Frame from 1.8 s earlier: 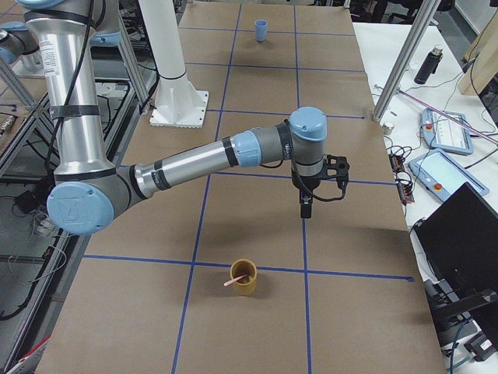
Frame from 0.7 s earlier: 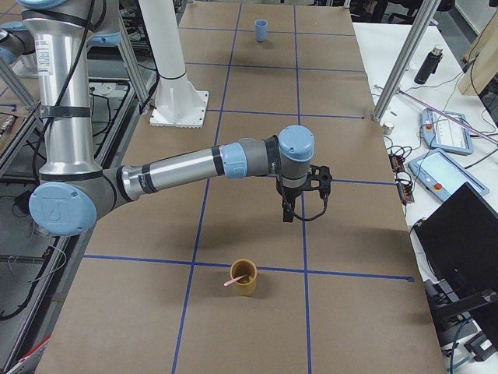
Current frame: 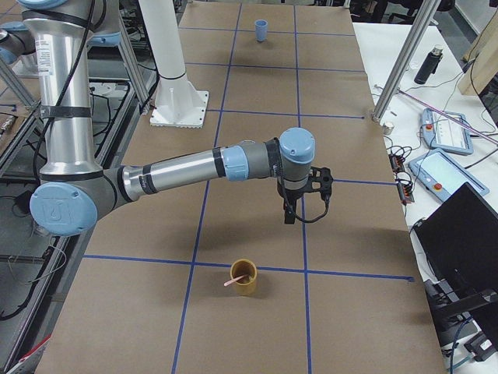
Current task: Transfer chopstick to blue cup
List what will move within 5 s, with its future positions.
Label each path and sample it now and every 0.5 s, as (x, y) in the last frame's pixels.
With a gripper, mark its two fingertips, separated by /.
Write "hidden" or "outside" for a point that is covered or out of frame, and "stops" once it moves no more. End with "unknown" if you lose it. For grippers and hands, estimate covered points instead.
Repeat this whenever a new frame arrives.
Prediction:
blue cup: (261, 30) (261, 30) (261, 30) (261, 30) (261, 30) (261, 30) (261, 30) (261, 30) (261, 31) (271, 34) (283, 49)
robot's left gripper: outside/(282, 4) outside/(282, 4) outside/(282, 4) outside/(282, 5) outside/(281, 5) (270, 12)/(270, 18) (262, 18)/(261, 23) (260, 20)/(259, 26) (260, 24)/(259, 27) (265, 28)/(265, 28) (289, 37)/(289, 37)
robot's right gripper: (289, 195)/(289, 221) (280, 207)/(281, 233) (271, 217)/(269, 245) (252, 236)/(248, 265) (250, 243)/(245, 273) (252, 243)/(247, 272) (253, 241)/(249, 270) (253, 240)/(249, 270) (253, 239)/(250, 269) (256, 238)/(253, 267) (258, 236)/(255, 265)

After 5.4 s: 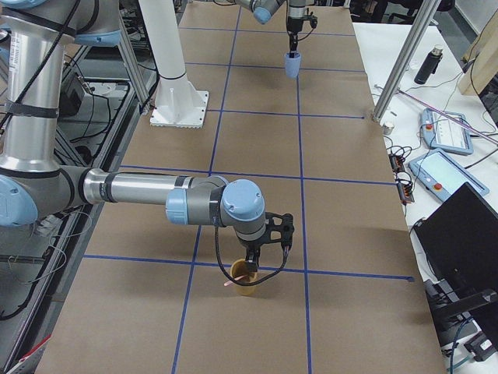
blue cup: (293, 65) (286, 90) (284, 99) (283, 104) stops
robot's left gripper: (291, 58)/(291, 59) (285, 84)/(285, 84) (282, 93)/(283, 93) (282, 97)/(282, 98) (283, 92)/(283, 97) (284, 72)/(287, 81) stops
robot's right gripper: (259, 235)/(256, 265) (260, 234)/(258, 264) (260, 235)/(257, 264) (260, 236)/(257, 265) (261, 235)/(259, 264) (255, 257)/(253, 289) (243, 265)/(237, 296) (232, 264)/(225, 294) (232, 273)/(228, 288) (232, 279)/(232, 280) (234, 277)/(233, 281)

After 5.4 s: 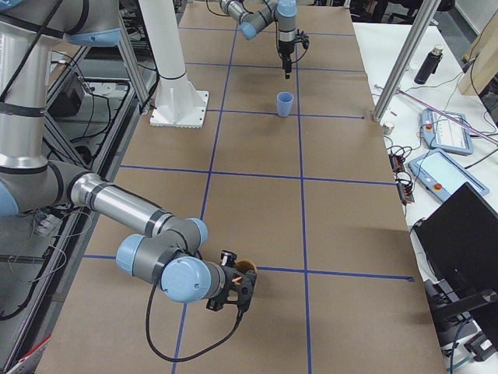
pink chopstick: (237, 280) (237, 280) (238, 282) hidden hidden hidden (257, 227) (282, 176) (305, 126) (303, 108) (300, 90)
robot's left gripper: (285, 70)/(287, 80) (285, 71)/(287, 80) (285, 71)/(287, 80) (284, 71)/(287, 80) (283, 73)/(285, 82) (284, 75)/(286, 84) (284, 76)/(286, 85) (284, 74)/(286, 83) (287, 60)/(287, 69) (288, 51)/(287, 60) (290, 48)/(289, 56)
robot's right gripper: (234, 268)/(227, 293) (232, 267)/(223, 297) (231, 279)/(229, 286) (235, 275)/(234, 279) (241, 260)/(240, 264) (239, 244)/(238, 247) (239, 229)/(238, 233) (270, 185)/(269, 189) (305, 112)/(304, 115) (306, 78)/(305, 80) (304, 55)/(303, 56)

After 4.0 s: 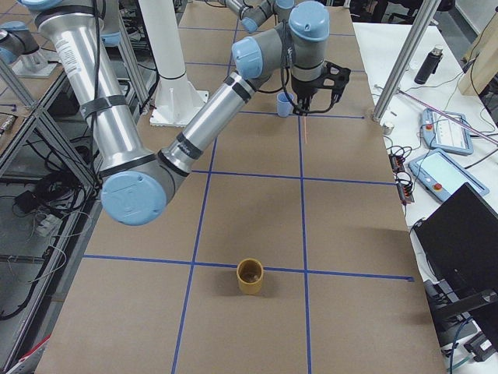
pink chopstick: (305, 127) (303, 109) (301, 91) (298, 73) (293, 80) (289, 89) (288, 96) (287, 101) stops
robot's left gripper: (287, 61)/(287, 70) (288, 52)/(287, 60) (290, 48)/(289, 56) (289, 48)/(288, 56) (288, 49)/(288, 57) (288, 51)/(288, 59) (289, 50)/(289, 58) (292, 39)/(292, 47) (295, 27)/(293, 35) (295, 25)/(292, 33) (297, 18)/(294, 25)
robot's right gripper: (305, 115)/(303, 118) (305, 79)/(305, 81) (304, 55)/(303, 57) (301, 56)/(300, 58) (294, 68)/(294, 69) (290, 74)/(289, 77) (292, 77)/(286, 90) (298, 113)/(294, 130) (302, 156)/(302, 175) (306, 183)/(307, 204) (306, 194)/(307, 218)

